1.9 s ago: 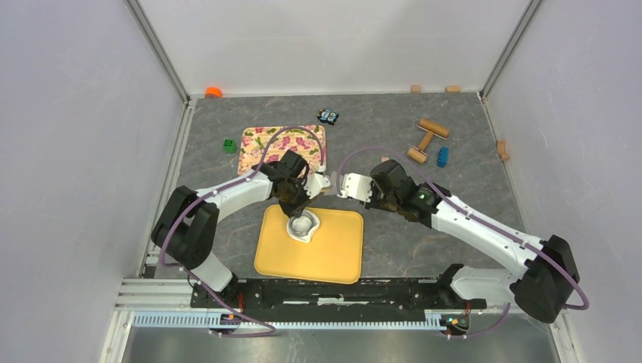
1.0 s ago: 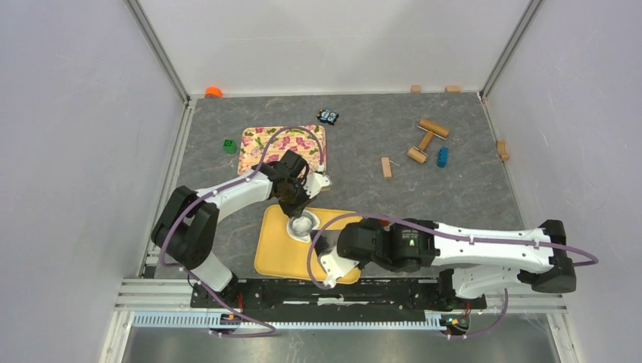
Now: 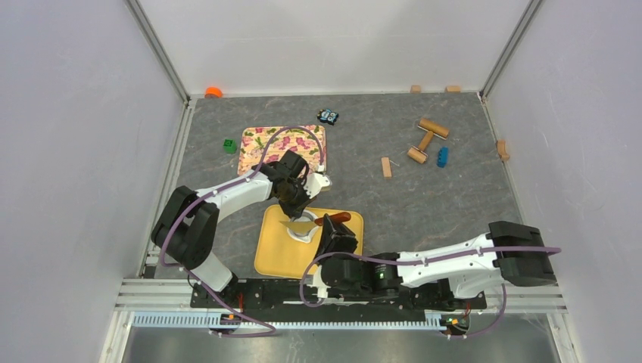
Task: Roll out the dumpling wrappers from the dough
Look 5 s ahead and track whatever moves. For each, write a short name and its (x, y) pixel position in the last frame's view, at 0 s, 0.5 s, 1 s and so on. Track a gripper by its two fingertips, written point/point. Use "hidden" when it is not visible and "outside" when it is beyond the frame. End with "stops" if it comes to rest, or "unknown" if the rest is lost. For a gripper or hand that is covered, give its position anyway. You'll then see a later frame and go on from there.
metal scraper with wooden handle: (316, 223) (318, 228) (315, 233) (309, 238) (307, 238) (309, 246) (313, 258) (314, 261) (314, 261) (315, 261) (318, 244)
robot's left gripper: (300, 215)/(300, 215) (300, 216)/(300, 216) (300, 216)/(300, 216) (300, 217)/(300, 217) (301, 217)/(301, 217) (301, 216)/(301, 216) (302, 206)/(304, 212) (314, 193)/(317, 211) (324, 256)/(317, 277) (331, 256)/(324, 276) (330, 258)/(330, 259)
robot's right gripper: (330, 217)/(324, 216) (334, 222)/(328, 221) (328, 237)/(322, 234) (318, 251)/(313, 248) (311, 259)/(306, 256) (314, 250)/(314, 250) (319, 234)/(319, 233) (340, 217)/(356, 190) (367, 206)/(391, 191) (366, 207)/(390, 192) (363, 207)/(387, 195)

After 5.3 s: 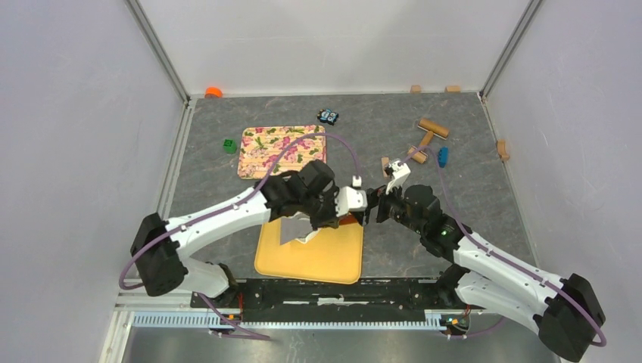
metal scraper with wooden handle: (320, 223) (319, 212) (321, 209) (324, 206) (333, 193) (351, 197) stops
flattened white dough: (303, 228) (303, 228) (303, 228) (303, 228) (303, 228) (303, 228) (304, 228) (307, 229) (305, 232) (311, 238) (296, 223)
metal ring cutter: (303, 226) (303, 226) (303, 226) (303, 226) (303, 226) (303, 226) (303, 226) (306, 227) (305, 230) (311, 236) (296, 221)
robot's left gripper: (337, 222)/(337, 224) (332, 205)/(333, 206) (334, 204)/(334, 205) (328, 198)/(334, 218) (302, 186)/(309, 209) (291, 213)/(296, 223) (302, 210)/(304, 215) (305, 218)/(305, 218) (311, 221)/(311, 221) (316, 227)/(316, 227) (300, 212)/(300, 212)
robot's right gripper: (347, 207)/(368, 196) (337, 202)/(349, 197) (334, 197)/(340, 196) (338, 194)/(340, 194) (337, 182)/(340, 180) (355, 184)/(358, 182) stops

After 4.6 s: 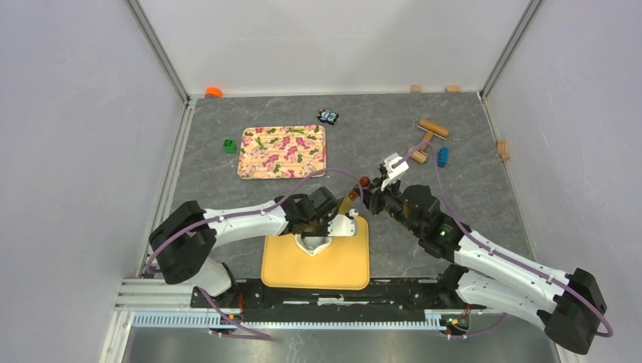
metal scraper with wooden handle: (353, 197) (352, 198) (352, 198) (353, 197) (352, 198) (345, 204) (341, 208) (362, 192) (376, 181) (373, 175) (369, 171)
flattened white dough: (313, 240) (297, 225) (301, 231) stops
metal ring cutter: (313, 238) (297, 223) (301, 229) (301, 226) (298, 225) (297, 224) (298, 222) (299, 227) (299, 231) stops
robot's left gripper: (313, 225)/(313, 225) (312, 224)/(312, 224) (290, 213)/(290, 213) (301, 203)/(301, 203) (295, 218)/(295, 218) (296, 215)/(296, 215) (296, 211)/(296, 211) (297, 219)/(297, 219) stops
robot's right gripper: (355, 186)/(358, 184) (355, 186)/(358, 184) (355, 186)/(358, 184) (356, 186)/(359, 184) (360, 184)/(363, 183) (355, 193)/(357, 192) (349, 196)/(351, 195) (372, 176)/(375, 176) (391, 174)/(393, 175) (383, 176)/(385, 177) (376, 166)/(378, 164)

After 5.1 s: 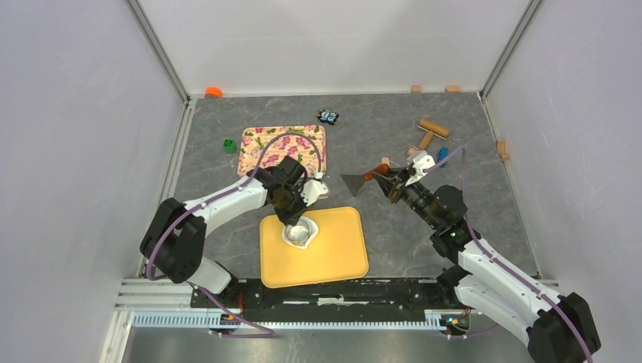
metal scraper with wooden handle: (366, 178) (363, 181) (361, 184) (359, 186) (354, 190) (351, 194) (349, 195) (348, 196) (347, 197) (346, 199) (342, 210)
robot's right gripper: (373, 170)/(375, 168) (368, 176)/(370, 173) (367, 177)/(369, 175) (367, 178)/(369, 175) (358, 186)/(360, 183) (353, 190)/(355, 186) (352, 191)/(354, 188) stops

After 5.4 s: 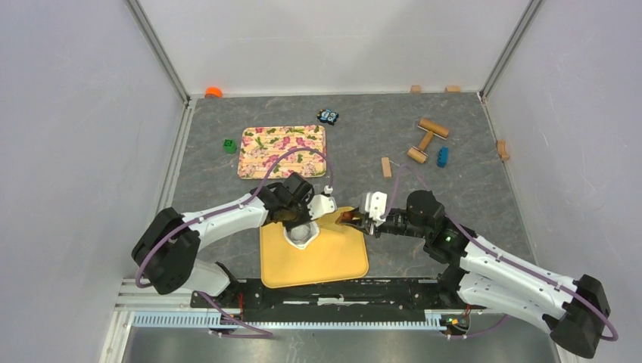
metal scraper with wooden handle: (338, 219) (324, 243) (314, 253) (307, 260) (305, 262) hidden hidden hidden (310, 255) hidden (330, 306)
robot's right gripper: (340, 219)/(341, 215) (326, 251)/(324, 247) (312, 260)/(310, 256) (298, 267)/(295, 263) (303, 267)/(300, 263) (303, 268)/(300, 265) (300, 269)/(298, 265) (298, 273)/(295, 270) (306, 243)/(306, 239) (330, 228)/(330, 224) (344, 229)/(344, 229)

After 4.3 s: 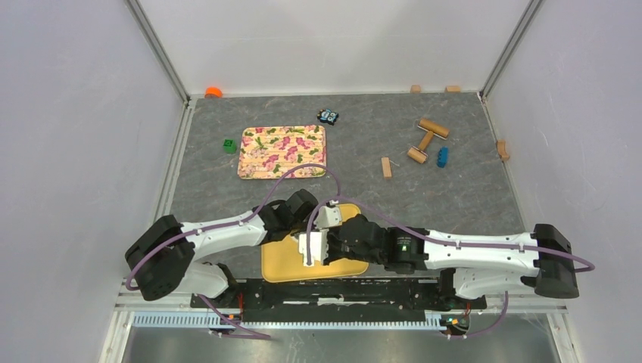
robot's right gripper: (315, 235)/(316, 231) (352, 229)/(352, 229) (330, 246)/(337, 228) (332, 238)/(348, 228) (328, 236)/(338, 234) (317, 229)/(325, 230) (314, 228)/(315, 228) (328, 223)/(328, 223) (324, 224)/(332, 223) (321, 231)/(326, 231) (315, 226)/(319, 226)

